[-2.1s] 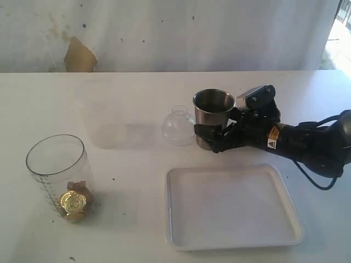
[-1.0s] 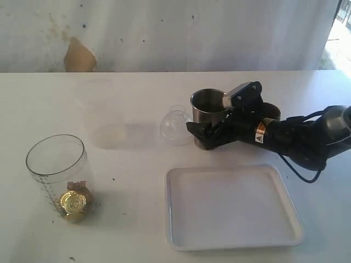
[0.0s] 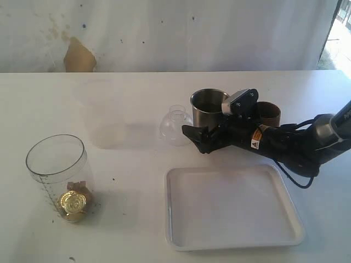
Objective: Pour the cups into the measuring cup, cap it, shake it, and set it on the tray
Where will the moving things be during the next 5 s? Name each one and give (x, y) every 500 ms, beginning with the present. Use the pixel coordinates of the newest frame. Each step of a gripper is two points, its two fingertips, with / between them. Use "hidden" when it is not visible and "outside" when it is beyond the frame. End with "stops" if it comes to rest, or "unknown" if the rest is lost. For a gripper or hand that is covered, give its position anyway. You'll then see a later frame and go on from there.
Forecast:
stainless steel cup: (210, 119) (210, 119) (210, 119) (209, 119) (207, 117) (202, 102) (179, 87) (125, 93) (94, 97) (92, 103) (90, 97)
robot's right gripper: (184, 129)/(212, 109) (186, 125)/(215, 107) (184, 121)/(213, 103) (188, 122)/(212, 108) (188, 122)/(209, 108) (185, 105)/(206, 88) (155, 92)/(177, 72) (100, 106)/(124, 80) (70, 113)/(96, 84) (73, 120)/(97, 91) (73, 118)/(94, 86)

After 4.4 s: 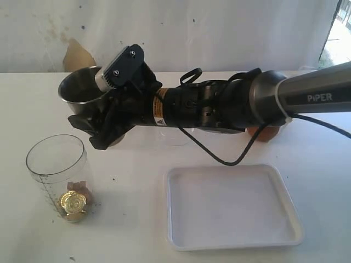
stainless steel cup: (92, 105) (90, 98) (89, 92) (86, 87) (81, 89) (70, 99) (66, 90) (66, 89) (69, 91) stops
robot's right gripper: (73, 119)/(97, 91) (74, 121)/(96, 89) (67, 110)/(89, 77) (66, 105)/(90, 74) (58, 104)/(83, 75) (52, 123)/(70, 86) (53, 117)/(68, 76) (54, 117)/(67, 75) (61, 119)/(71, 76) (64, 119)/(68, 75) (65, 119)/(67, 74)

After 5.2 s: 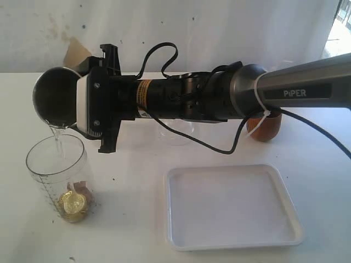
stainless steel cup: (69, 94) (71, 96) (73, 97) (76, 99) (75, 100) (72, 101) (70, 102) (83, 83) (128, 50) (175, 47) (191, 66)
robot's right gripper: (66, 119)/(66, 74) (69, 119)/(67, 75) (73, 119)/(69, 76) (80, 119)/(72, 77) (76, 122)/(67, 79) (74, 123)/(63, 81) (72, 124)/(65, 81) (63, 121)/(73, 79) (110, 53)/(137, 31) (175, 42)/(202, 29) (206, 60)/(231, 50)

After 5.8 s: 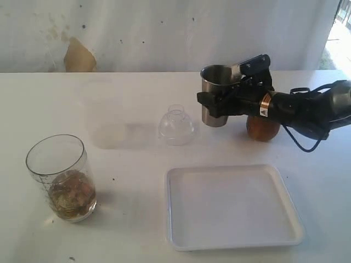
stainless steel cup: (217, 95) (216, 103) (214, 103) (209, 107) (203, 112) (201, 115) (203, 113) (207, 112) stops
clear dome lid: (176, 126) (176, 126) (176, 126) (173, 126) (169, 125) (167, 125) stops
robot's right gripper: (199, 95)/(221, 85) (198, 101)/(219, 89) (195, 104)/(215, 91) (192, 113)/(211, 99) (190, 118)/(208, 103) (176, 122)/(193, 105) (187, 119)/(206, 102) (190, 116)/(209, 100) (189, 109)/(213, 91) (188, 101)/(214, 83) (191, 70)/(218, 54)

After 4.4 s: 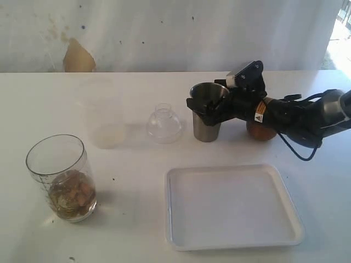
robot's right gripper: (188, 101)/(214, 83) (189, 84)/(216, 66) (171, 27)/(203, 20) (131, 41)/(159, 36) (154, 28)/(175, 14) (152, 79)/(172, 69) (137, 103)/(161, 90) (147, 106)/(171, 97) (149, 109)/(172, 99) (152, 114)/(174, 104) (150, 114)/(172, 105)

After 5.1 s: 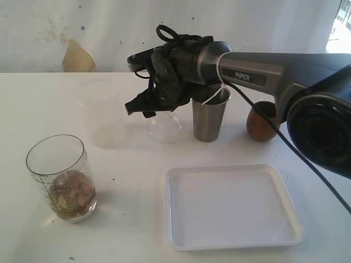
clear dome lid: (164, 124) (162, 126) (164, 127) (155, 129) (143, 154) (139, 177) (138, 181) (137, 181) (137, 181) (136, 177) (135, 154)
robot's right gripper: (149, 113)/(172, 104) (153, 113)/(169, 106) (156, 116)/(173, 109) (145, 118)/(163, 111) (130, 141)/(149, 131) (131, 164)/(150, 153) (128, 171)/(154, 156) (119, 168)/(147, 154) (120, 173)/(146, 160) (125, 174)/(145, 163) (123, 143)/(144, 132)

